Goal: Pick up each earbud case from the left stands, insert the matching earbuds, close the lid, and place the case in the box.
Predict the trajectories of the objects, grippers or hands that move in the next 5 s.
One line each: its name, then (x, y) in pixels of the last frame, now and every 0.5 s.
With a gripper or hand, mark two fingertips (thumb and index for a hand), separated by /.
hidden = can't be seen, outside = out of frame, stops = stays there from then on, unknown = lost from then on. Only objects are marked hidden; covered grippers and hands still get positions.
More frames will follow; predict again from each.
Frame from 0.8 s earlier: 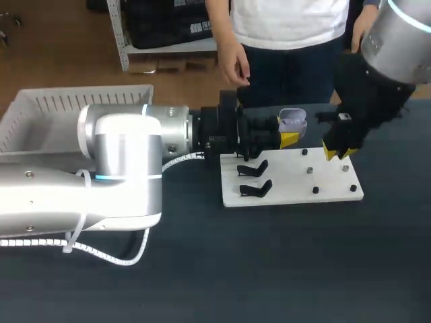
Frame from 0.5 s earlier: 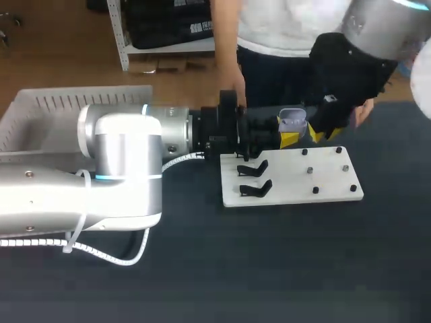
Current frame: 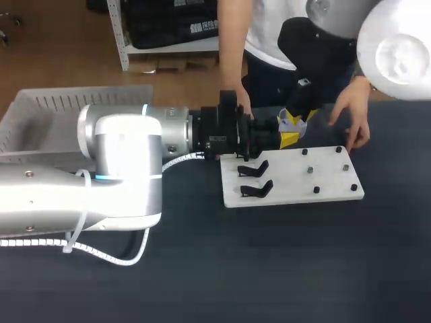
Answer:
purple earbud: (300, 125) (297, 118) (294, 119) (292, 119) (292, 120) (292, 122) (292, 123) (292, 124) (292, 125) (291, 124) (289, 122)
hand on the left: (253, 118)/(234, 140) (253, 117)/(234, 131) outside outside outside outside outside outside outside outside outside
hand on the right: (331, 124)/(348, 151) (332, 104)/(358, 133) outside outside outside outside outside outside outside outside outside
robot's right gripper: (297, 122)/(303, 120) (292, 114)/(299, 111) (289, 116)/(296, 113) (286, 115)/(292, 112) (287, 117)/(294, 114) (289, 118)/(295, 115) (287, 119)/(294, 116) (288, 121)/(294, 119) (288, 124)/(294, 121) (284, 126)/(296, 119) (279, 113)/(295, 106)

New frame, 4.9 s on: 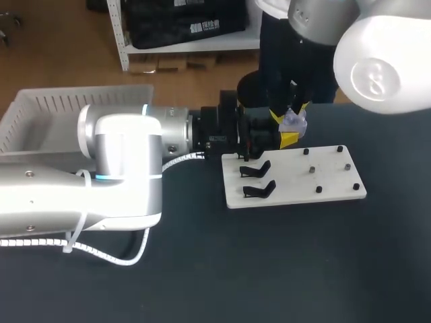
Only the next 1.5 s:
robot's right gripper: (281, 121)/(296, 113) (284, 98)/(301, 93) (288, 110)/(305, 107) (295, 111)/(322, 110)

